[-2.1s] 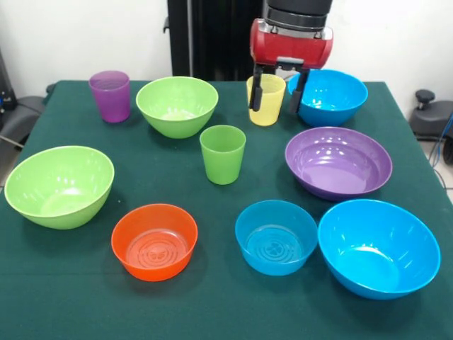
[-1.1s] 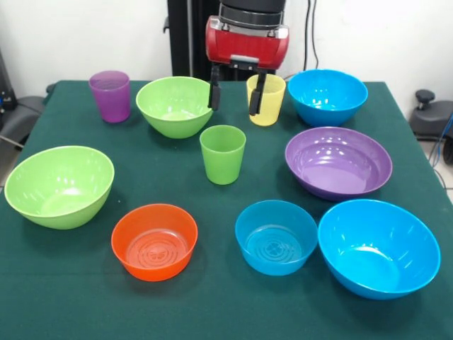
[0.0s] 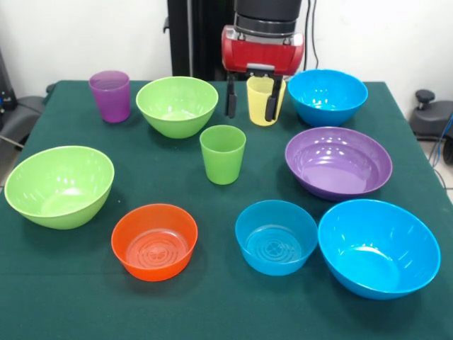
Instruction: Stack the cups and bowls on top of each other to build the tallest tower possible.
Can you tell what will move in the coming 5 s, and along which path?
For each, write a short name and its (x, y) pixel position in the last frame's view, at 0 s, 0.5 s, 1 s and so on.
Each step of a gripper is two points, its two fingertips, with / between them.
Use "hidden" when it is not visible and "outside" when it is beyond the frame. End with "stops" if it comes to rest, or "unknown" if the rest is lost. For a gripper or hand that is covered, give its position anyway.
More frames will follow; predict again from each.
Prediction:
gripper: (267, 121)/(237, 118) (272, 133)/(244, 131) (274, 138)/(247, 137) (269, 138)/(243, 138) (267, 142)/(241, 141) (266, 150)/(242, 150) (265, 156)/(241, 156) (263, 159)/(243, 159) (248, 161)/(248, 161) (248, 160)/(248, 160) (237, 157)/(237, 157)

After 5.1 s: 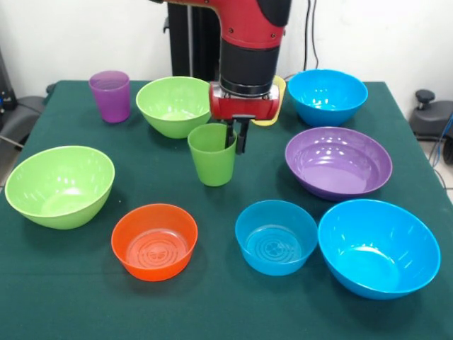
green cup: (213, 154) (206, 143) (195, 140) (181, 139) (164, 138) (137, 135) (124, 131) (127, 130) (131, 137) stops
gripper: (237, 155)/(237, 155) (231, 143)/(231, 143) (220, 142)/(220, 142) (207, 141)/(207, 141) (191, 141)/(191, 141) (163, 138)/(163, 138) (147, 134)/(147, 134) (152, 130)/(149, 130) (166, 129)/(142, 128) (170, 125)/(146, 124) (188, 117)/(162, 116)

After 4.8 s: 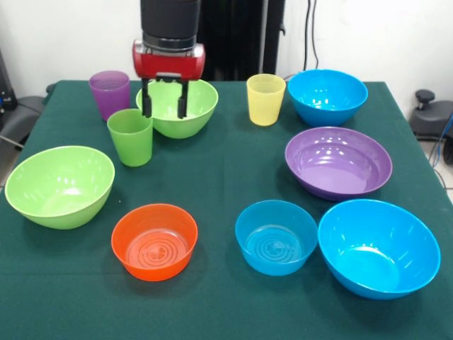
gripper: (179, 120)/(154, 119) (205, 118)/(179, 117) (244, 135)/(218, 136) (260, 143)/(234, 143) (267, 134)/(241, 129) (259, 140)/(234, 131) (239, 166)/(217, 156) (245, 178)/(224, 166) (261, 193)/(238, 180) (262, 211)/(238, 198) (257, 222)/(234, 208)

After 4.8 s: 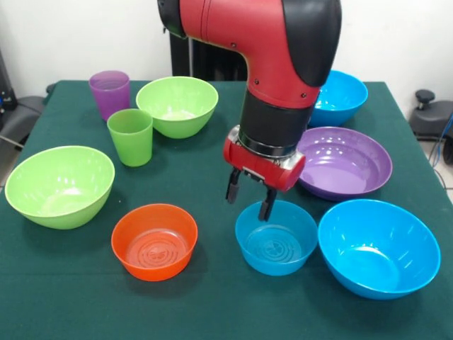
small translucent blue bowl: (276, 237) (276, 237) (275, 237) (274, 236) (273, 238) (252, 231) (225, 220) (221, 214) (222, 201) (219, 200) (214, 205)
orange bowl: (154, 242) (154, 242) (154, 242) (154, 242) (154, 242) (154, 242) (144, 240) (141, 240) stops
gripper: (258, 220)/(235, 206) (254, 223)/(231, 210) (252, 225)/(230, 211) (241, 219)/(240, 219) (237, 224)/(237, 224) (220, 218)/(220, 218) (195, 204)/(195, 204) (198, 197)/(198, 197) (204, 179)/(204, 179) (201, 181)/(201, 181) (186, 194)/(186, 194)

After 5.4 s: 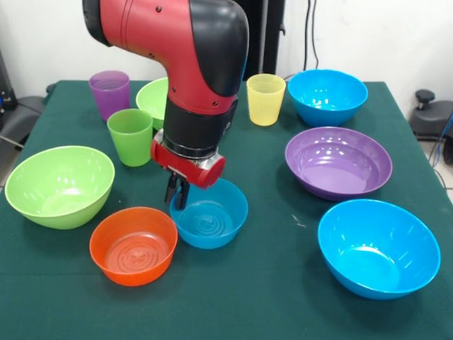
small translucent blue bowl: (209, 212) (203, 223) (198, 238) (194, 248) (196, 249) (198, 241) (205, 227) (212, 215) (219, 207) stops
orange bowl: (134, 246) (124, 254) (113, 261) (107, 265) stops
gripper: (175, 208)/(175, 208) (168, 221)/(168, 221) (161, 236)/(161, 236) (157, 246)/(157, 246) (160, 244)/(160, 244) (171, 229)/(171, 229) (184, 211)/(184, 211) (195, 195)/(195, 195) (199, 190)/(199, 190) stops

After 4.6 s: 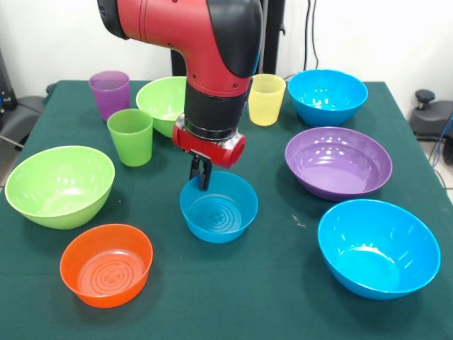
gripper: (199, 189)/(199, 189) (199, 190)/(199, 190) (200, 189)/(200, 189) (200, 189)/(200, 189) (216, 194)/(194, 183) (219, 192)/(197, 182) (212, 177)/(190, 167) (205, 166)/(182, 156) (197, 155)/(176, 145) (191, 144)/(171, 134) (190, 128)/(171, 119)

